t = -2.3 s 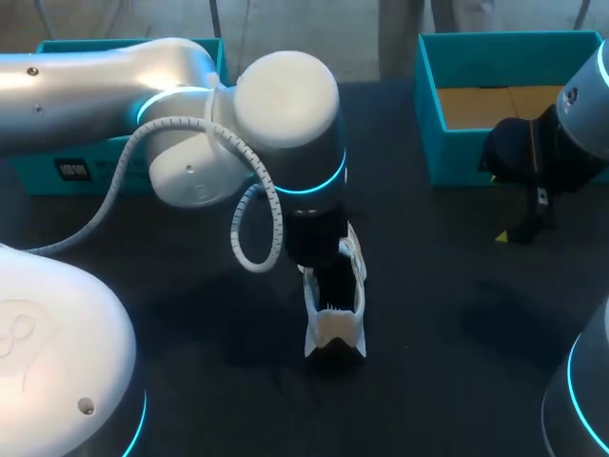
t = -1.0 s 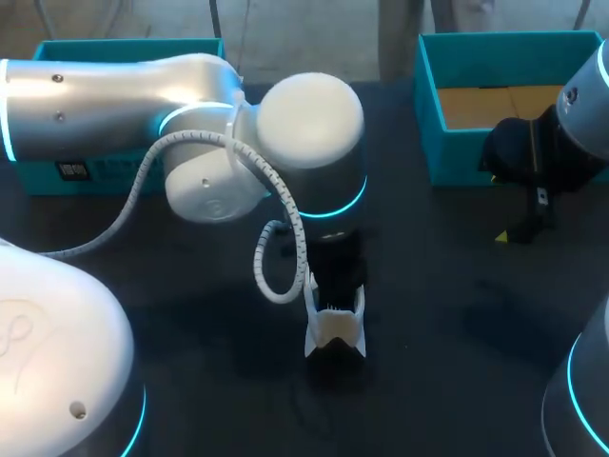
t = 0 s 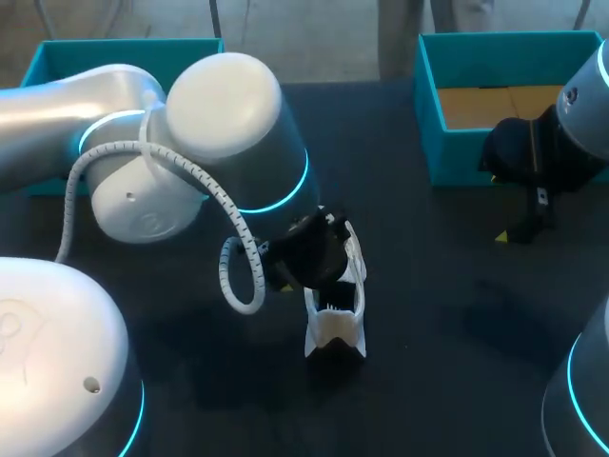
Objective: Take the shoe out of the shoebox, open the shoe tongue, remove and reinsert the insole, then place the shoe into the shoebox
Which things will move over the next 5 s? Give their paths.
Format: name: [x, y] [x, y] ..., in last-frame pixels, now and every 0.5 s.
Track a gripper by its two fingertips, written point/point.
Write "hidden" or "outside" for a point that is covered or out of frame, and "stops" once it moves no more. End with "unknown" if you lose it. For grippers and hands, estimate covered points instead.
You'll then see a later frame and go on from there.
white and beige sneaker: [334, 288] [334, 288] [334, 288] [334, 288] [334, 288] [334, 288] [336, 286] [336, 280] [324, 247] [307, 202] [308, 182]
robot's left gripper: [336, 248]/[291, 283] [322, 243]/[293, 290] [316, 255]/[312, 310] [330, 280]/[329, 335] [334, 298]/[337, 351] [331, 315]/[335, 367] [336, 334]/[339, 360] [341, 345]/[343, 354] [323, 315]/[323, 325] [305, 275]/[305, 284] [288, 259]/[285, 269]

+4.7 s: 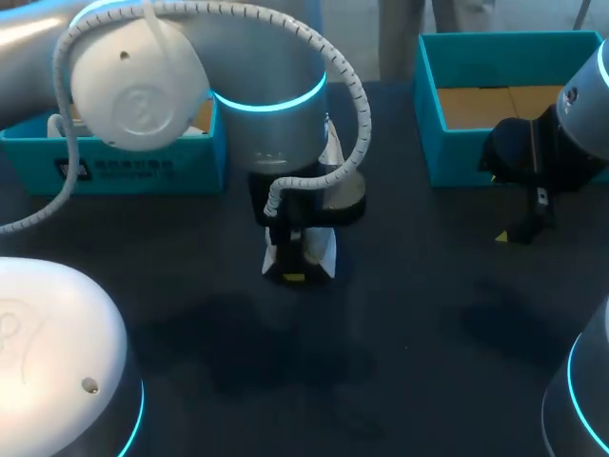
white and beige sneaker: [304, 191] [311, 176] [253, 154] [183, 140] [104, 123] [77, 101] [54, 78] [48, 49] [41, 36] [38, 29] [33, 21]
robot's left gripper: [298, 267]/[297, 277] [279, 247]/[275, 256] [217, 222]/[213, 231] [144, 206]/[140, 215] [74, 188]/[70, 196] [41, 162]/[36, 170] [15, 131]/[11, 138] [11, 96]/[6, 102] [7, 84]/[3, 91] [7, 84]/[3, 90] outside

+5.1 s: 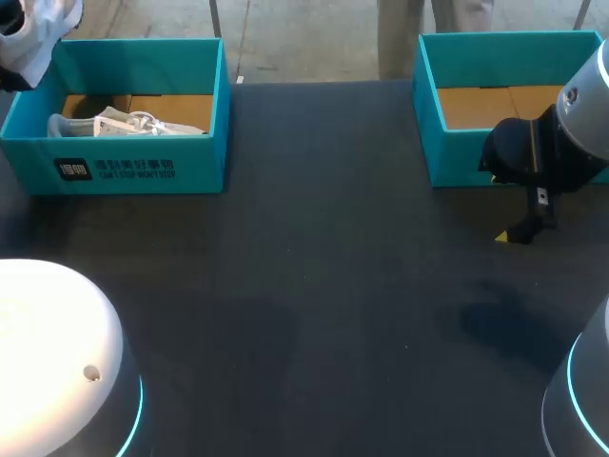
white and beige sneaker: [32, 20] [40, 10] [66, 18] [71, 20] [76, 23] [81, 30] [89, 43] [100, 51] [113, 58] [122, 64] [136, 77]
robot's left gripper: outside outside outside outside outside outside [11, 53]/[2, 53] [27, 57]/[18, 57] [42, 64]/[33, 63] [53, 68]/[44, 68] [68, 79]/[59, 79]

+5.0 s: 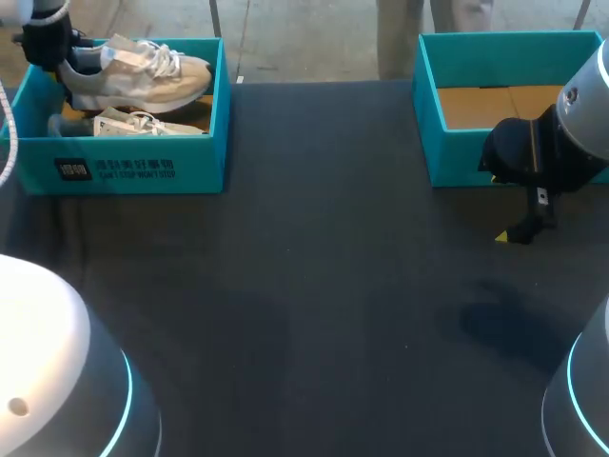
white and beige sneaker: [136, 77] [142, 86] [144, 90] [143, 96] stops
robot's left gripper: [68, 79]/[59, 79] [76, 87]/[68, 87] [82, 97]/[74, 97] [90, 97]/[73, 97] [99, 79]/[56, 82] [89, 69]/[44, 72] [74, 83]/[29, 84] [56, 101]/[27, 101] [52, 118]/[26, 116] [60, 123]/[31, 121] [62, 131]/[34, 130]

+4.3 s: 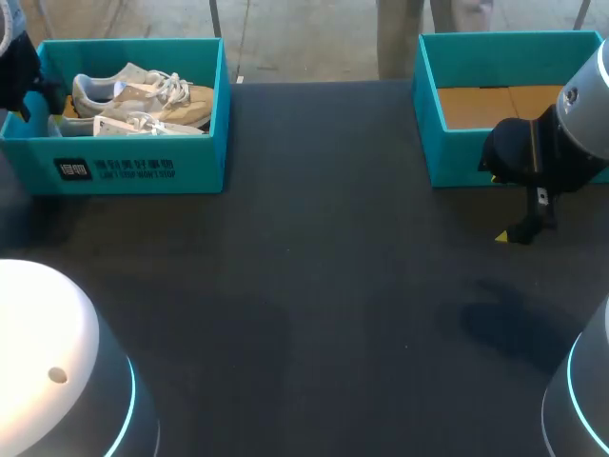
white sneaker with black N logo: [128, 138] [128, 138] [128, 138] [127, 138] [125, 133] [120, 115] [115, 93] [108, 71] [107, 58] [124, 52] [147, 65]
robot's left gripper: [58, 122]/[29, 120] [60, 128]/[31, 127] [65, 135]/[39, 134] [64, 141]/[46, 140] [56, 138]/[47, 137] [46, 113]/[38, 111] [38, 88]/[31, 86] [30, 58]/[23, 57] [25, 42]/[19, 41] [41, 39]/[35, 38] [61, 49]/[55, 48]

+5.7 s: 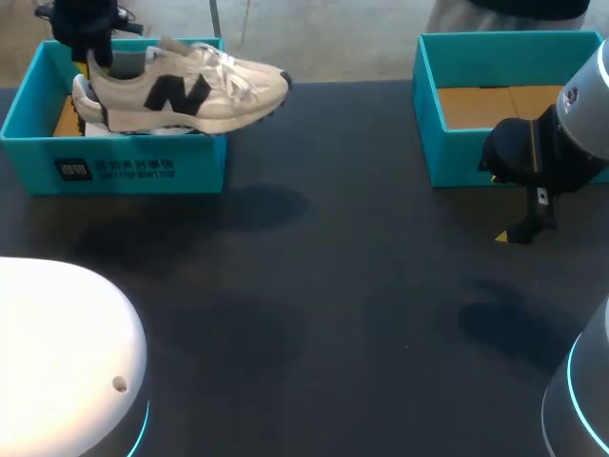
white sneaker with black N logo: [187, 90] [217, 113] [236, 127] [244, 132] [251, 141] [272, 171] [297, 200] [315, 224] [315, 251] [315, 269] [313, 282]
robot's left gripper: [98, 78]/[91, 77] [125, 105]/[119, 104] [148, 120]/[141, 119] [150, 120]/[143, 119] [155, 127]/[148, 126] [174, 156]/[167, 155] [199, 177]/[192, 176] [220, 205]/[213, 203] [223, 236]/[217, 235] [226, 262]/[219, 261] [224, 279]/[218, 278]

